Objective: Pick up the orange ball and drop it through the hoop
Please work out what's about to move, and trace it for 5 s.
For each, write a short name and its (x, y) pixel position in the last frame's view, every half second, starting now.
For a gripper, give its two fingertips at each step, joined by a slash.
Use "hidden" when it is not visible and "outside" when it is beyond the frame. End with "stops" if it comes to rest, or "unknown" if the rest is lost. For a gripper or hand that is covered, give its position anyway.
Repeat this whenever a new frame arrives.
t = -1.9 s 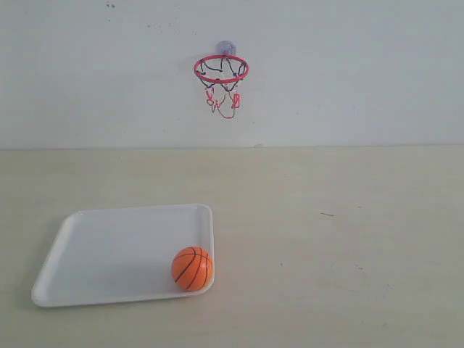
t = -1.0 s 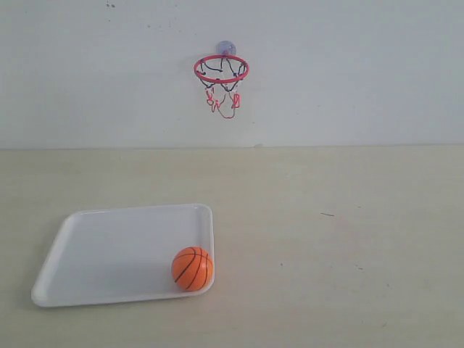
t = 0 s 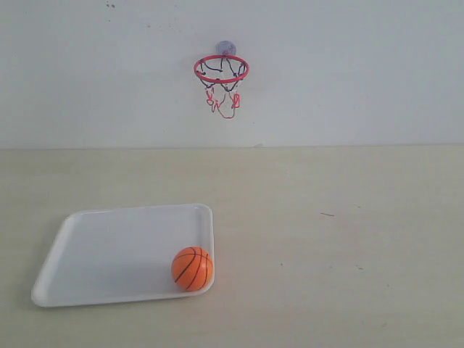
robot's right gripper: outside outside outside outside (200, 153)/(200, 153) (237, 61)/(237, 61) (269, 178)/(269, 178) (207, 203)/(208, 202) (170, 251)/(201, 229) (175, 265)/(212, 241) (177, 286)/(214, 263)

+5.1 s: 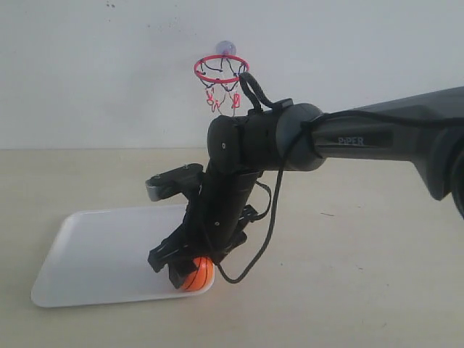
orange mini basketball: (192, 269) (192, 269) (191, 266) (185, 236) (192, 216) (209, 186) (249, 150) (308, 112) (327, 74) (301, 53) (274, 42)
robot's right gripper: (176, 285)/(213, 262) (173, 278)/(210, 256) (175, 275)/(207, 259) (168, 244)/(201, 228) (170, 212)/(203, 194) (192, 196)/(220, 172) (232, 159)/(261, 133) (281, 141)/(316, 119) (307, 80)/(342, 73) (291, 56)/(322, 53) (253, 33)/(277, 38)

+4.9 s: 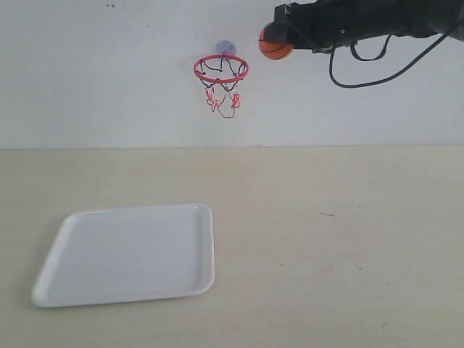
orange mini basketball: (276, 42) (263, 39) (241, 31) (228, 31) (224, 38) (185, 82) (145, 127) (99, 157) (49, 156) (16, 148) (4, 149)
robot's right gripper: (263, 38)/(288, 44) (247, 28)/(272, 28) (238, 31)/(263, 35) (209, 30)/(235, 30) (212, 39)/(237, 39) (213, 33)/(247, 35) (232, 23)/(237, 23) (295, 21)/(295, 21) (349, 13)/(349, 13) (392, 21)/(392, 22) (432, 124)/(433, 124)

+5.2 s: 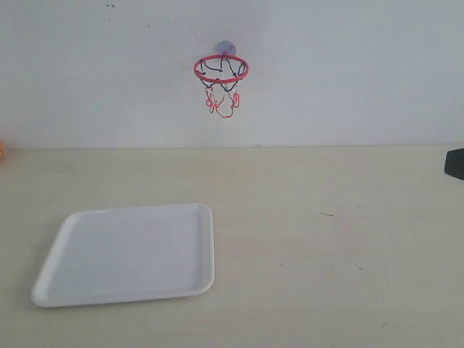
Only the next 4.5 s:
robot's right gripper: (447, 163)/(447, 163) (458, 154)/(458, 154) outside outside outside outside outside outside stops

